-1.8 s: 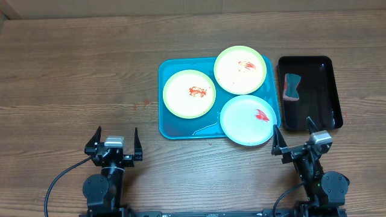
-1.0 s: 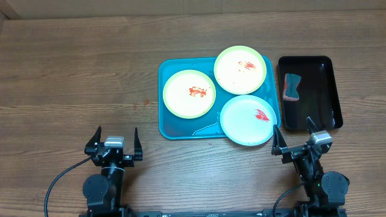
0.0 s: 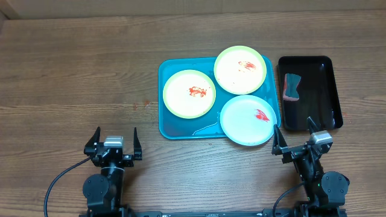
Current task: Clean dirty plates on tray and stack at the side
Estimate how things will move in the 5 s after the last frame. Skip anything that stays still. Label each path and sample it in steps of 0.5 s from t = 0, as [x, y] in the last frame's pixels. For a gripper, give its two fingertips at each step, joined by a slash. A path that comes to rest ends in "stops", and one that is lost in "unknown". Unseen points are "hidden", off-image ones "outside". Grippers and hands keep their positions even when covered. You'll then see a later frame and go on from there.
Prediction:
robot's left gripper: [100, 129]/[133, 129] [104, 129]/[137, 132] [105, 103]/[139, 110] [122, 71]/[152, 77] [135, 71]/[163, 70] [150, 88]/[171, 80] [153, 94]/[174, 87] [152, 95]/[174, 88] [151, 95]/[174, 88] [151, 93]/[175, 86] [157, 96]/[171, 93]
robot's right gripper: [274, 125]/[307, 118] [274, 124]/[306, 119] [284, 106]/[319, 104] [291, 81]/[326, 86] [302, 64]/[330, 73] [299, 73]/[316, 80] [295, 80]/[309, 85] [289, 86]/[297, 88] [290, 88]/[296, 89] [294, 94]/[294, 94] [297, 92]/[297, 92]

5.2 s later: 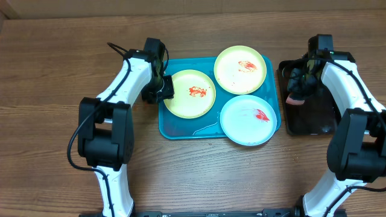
pink and green sponge: [296, 92] [296, 92] [299, 84] [277, 76] [249, 74] [211, 79] [203, 93] [200, 91] [201, 100] [203, 89] [194, 97]
robot's left gripper: [160, 101]/[170, 99] [165, 100]/[170, 99] [167, 99]/[167, 99] [164, 97]/[171, 96] [169, 98]/[169, 98] [169, 98]/[169, 98] [169, 98]/[169, 98] [169, 98]/[169, 98] [169, 99]/[169, 99] [170, 99]/[170, 99] [162, 95]/[162, 95]
robot's right gripper: [297, 92]/[297, 92] [297, 92]/[297, 92] [298, 81]/[298, 81] [273, 73]/[273, 73] [249, 71]/[249, 71] [207, 79]/[207, 79] [199, 93]/[199, 93] [202, 89]/[202, 89] [200, 102]/[200, 102] [205, 84]/[205, 84] [190, 98]/[190, 98]

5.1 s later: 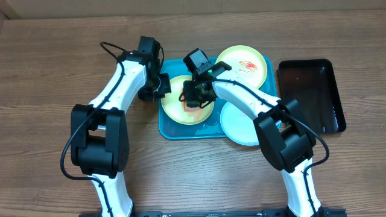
yellow plate: [188, 100] [189, 97] [191, 95] [194, 94] [194, 91] [192, 93] stops
pink and green sponge: [191, 99] [193, 97] [194, 95] [195, 102] [204, 90] [198, 90] [196, 98] [201, 95] [191, 91] [189, 103] [207, 93]
robot's right gripper: [192, 100]/[192, 100] [207, 91]/[207, 91] [197, 91]/[197, 91] [189, 107]/[189, 107] [211, 83]/[211, 83] [196, 85]/[196, 85] [191, 104]/[191, 104] [206, 88]/[206, 88] [187, 89]/[187, 89] [188, 108]/[188, 108] [211, 90]/[211, 90]

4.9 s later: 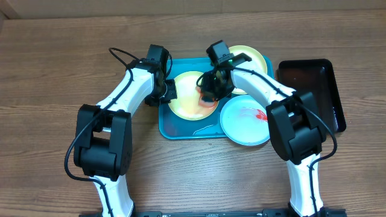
yellow plate: [193, 96] [192, 96] [192, 95] [192, 101] [192, 100] [193, 99] [194, 99] [192, 94] [177, 80] [172, 71] [162, 62]
pink and green sponge: [207, 95] [205, 88] [204, 81] [209, 91] [190, 107] [192, 105] [195, 101] [228, 75] [261, 69] stops
robot's left gripper: [167, 100]/[167, 100] [167, 100]/[167, 100] [166, 101]/[166, 101] [166, 101]/[166, 101] [166, 100]/[166, 100] [165, 103]/[168, 102] [169, 102]/[170, 102] [167, 94]/[167, 94] [149, 79]/[149, 79] [153, 66]/[154, 66] [148, 60]/[148, 60]
robot's right gripper: [208, 94]/[208, 94] [211, 78]/[211, 78] [201, 76]/[201, 76] [209, 91]/[209, 91] [187, 106]/[187, 106] [195, 100]/[195, 100] [193, 101]/[193, 101] [231, 71]/[231, 71] [261, 67]/[261, 67] stops

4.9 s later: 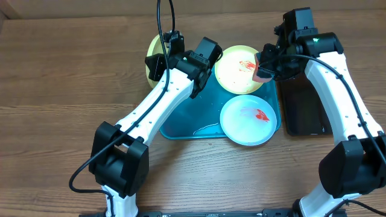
yellow plate: [162, 63] [165, 58] [167, 60] [168, 70] [133, 71] [134, 92] [127, 92] stops
robot's left gripper: [147, 61]/[147, 61] [151, 57]/[151, 57] [151, 57]/[151, 57] [151, 71]/[152, 71] [106, 81]/[106, 81] [109, 103]/[109, 103] [101, 103]/[102, 102] [98, 105]/[103, 102] [147, 59]/[163, 57] [197, 63]/[213, 63] [207, 61]/[222, 61]

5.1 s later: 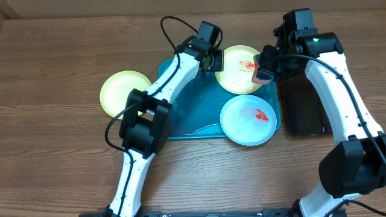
yellow plate: [241, 69] [241, 69] [234, 75] [215, 83] [206, 86] [203, 87] [203, 87] [207, 91] [211, 94] [207, 88] [202, 84]
light blue plate: [249, 120] [249, 120] [249, 122] [249, 123] [250, 125] [250, 125] [251, 125] [253, 127] [255, 128] stops
pink and green sponge: [261, 70] [261, 70] [256, 69] [239, 74] [223, 86] [208, 92] [198, 96] [205, 95] [213, 94] [212, 82] [217, 81]
robot's left gripper: [207, 63]/[221, 62] [215, 72]/[218, 72] [205, 71]/[205, 71] [190, 85]/[190, 85] [180, 90]/[180, 90] [180, 91]/[180, 91] [178, 91]/[178, 91] [184, 94]/[184, 94] [187, 95]/[187, 95] [184, 92]/[184, 92] [178, 89]/[178, 89]
robot's right gripper: [260, 68]/[261, 68] [260, 68]/[261, 68] [258, 66]/[258, 66] [231, 75]/[231, 75] [220, 87]/[220, 87] [210, 90]/[210, 90] [192, 90]/[192, 90] [211, 80]/[211, 80] [218, 91]/[218, 91] [204, 85]/[204, 85] [221, 81]/[221, 81]

